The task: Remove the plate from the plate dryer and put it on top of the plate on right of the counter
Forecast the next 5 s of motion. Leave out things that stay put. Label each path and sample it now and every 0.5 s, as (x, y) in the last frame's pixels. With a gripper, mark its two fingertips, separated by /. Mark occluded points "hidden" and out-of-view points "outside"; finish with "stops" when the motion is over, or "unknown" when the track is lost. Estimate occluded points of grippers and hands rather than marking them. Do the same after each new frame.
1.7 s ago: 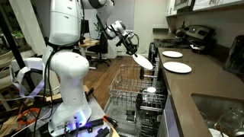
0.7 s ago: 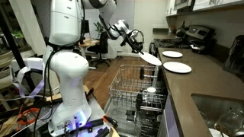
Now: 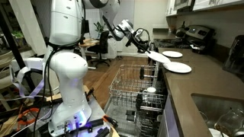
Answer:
white plate: (158, 57) (158, 57) (158, 57) (158, 57) (159, 58) (161, 58) (164, 58) (171, 56) (172, 57) (173, 58) (173, 60)
gripper: (150, 53)/(150, 54) (150, 53)/(150, 54) (150, 53)/(150, 54) (150, 54)/(150, 54) (153, 54)/(152, 55) (153, 54)/(152, 55) (156, 54)/(156, 55) (162, 53)/(161, 54) (164, 54)/(163, 55) (164, 54)/(164, 55) (163, 57)/(163, 58)

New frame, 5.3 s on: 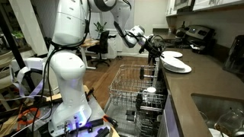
white plate: (173, 62) (175, 63) (177, 63) (177, 64) stops
gripper: (164, 58)/(164, 59) (166, 59)/(166, 60) (168, 59)/(167, 60) (168, 60)/(167, 60) (168, 61)/(168, 61) (169, 60)/(167, 61) (168, 60)/(167, 61) (168, 60)/(165, 62) stops

